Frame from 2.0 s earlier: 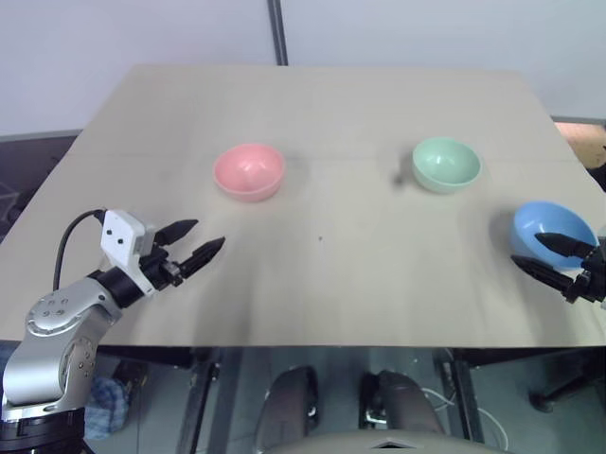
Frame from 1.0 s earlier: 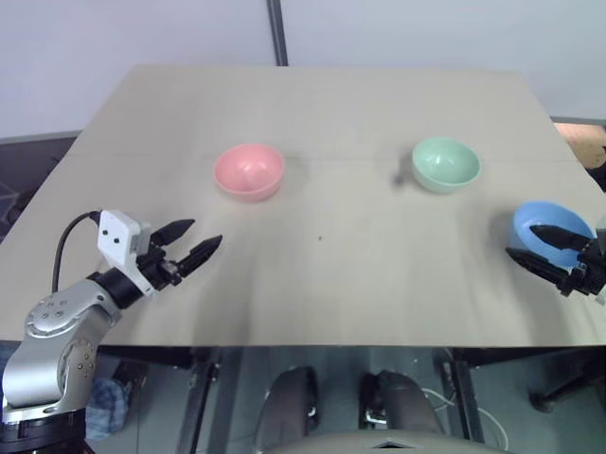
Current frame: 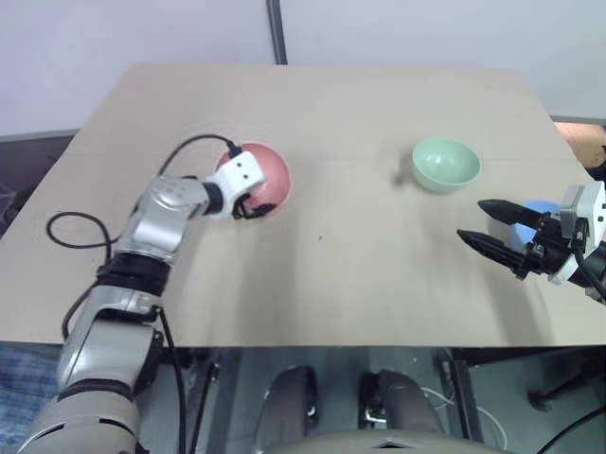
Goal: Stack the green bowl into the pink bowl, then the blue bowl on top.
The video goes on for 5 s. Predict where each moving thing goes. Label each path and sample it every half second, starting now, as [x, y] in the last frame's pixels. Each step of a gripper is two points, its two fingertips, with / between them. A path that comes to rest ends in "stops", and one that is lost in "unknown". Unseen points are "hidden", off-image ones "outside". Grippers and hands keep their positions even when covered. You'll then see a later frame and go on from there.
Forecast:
pink bowl: [254, 178] [267, 173] [276, 161] [275, 162] [267, 158] [338, 206] [347, 232] [351, 229] [350, 228] [345, 233] [345, 233]
left gripper: [254, 182]/[277, 205] [262, 174]/[283, 196] [261, 165]/[280, 187] [268, 171]/[285, 197] [276, 174]/[288, 184] [329, 225]/[333, 241] [333, 251]/[332, 266] [354, 226]/[342, 261] [311, 191]/[311, 231] [231, 176]/[248, 212] [233, 190]/[247, 226]
right gripper: [477, 202]/[456, 231] [485, 205]/[463, 233] [493, 208]/[470, 236] [494, 204]/[470, 232] [493, 206]/[468, 232] [492, 205]/[467, 232] [491, 204]/[466, 231] [491, 204]/[466, 231] [483, 187]/[457, 213] [469, 158]/[443, 184] [445, 167]/[427, 186]

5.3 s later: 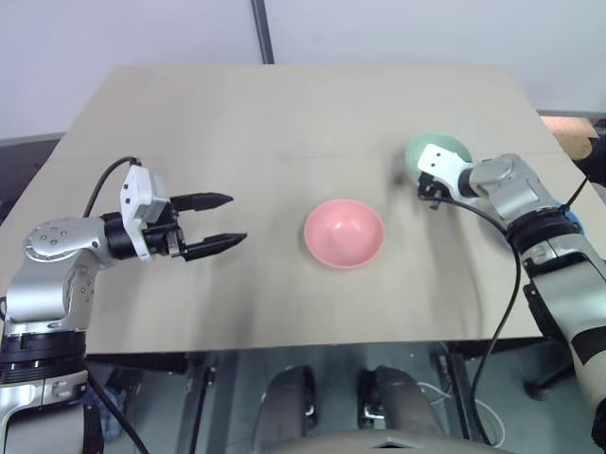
green bowl: [438, 161] [400, 179] [365, 203] [347, 219] [347, 224] stops
blue bowl: [544, 226] [544, 226] [544, 226] [544, 226] [544, 226] [553, 228] [556, 228] [490, 180] [421, 163] [366, 197] [349, 220]
left gripper: [234, 199]/[247, 235] [241, 203]/[254, 240] [249, 205]/[260, 243] [250, 204]/[261, 240] [252, 203]/[263, 239] [259, 204]/[268, 241] [259, 185]/[267, 226] [256, 191]/[263, 231] [252, 196]/[260, 235] [251, 201]/[259, 238] [248, 202]/[257, 238]
right gripper: [431, 172]/[418, 187] [397, 198]/[387, 212] [370, 228]/[359, 246] [355, 205]/[355, 247] [492, 205]/[474, 236] [540, 225]/[524, 253] [531, 230]/[519, 244] [476, 197]/[460, 213] [419, 192]/[401, 209] [374, 208]/[367, 236] [395, 205]/[393, 247]

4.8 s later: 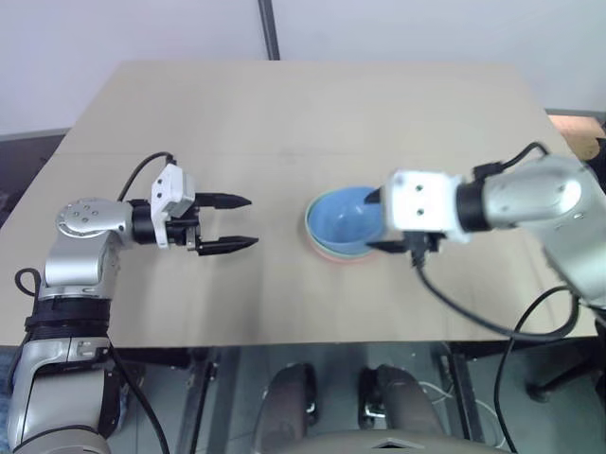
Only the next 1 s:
left gripper: [252, 202]/[259, 239] [241, 201]/[254, 236] [239, 218]/[252, 251]
right gripper: [364, 200]/[365, 244] [443, 213]/[435, 252] [475, 212]/[462, 243]

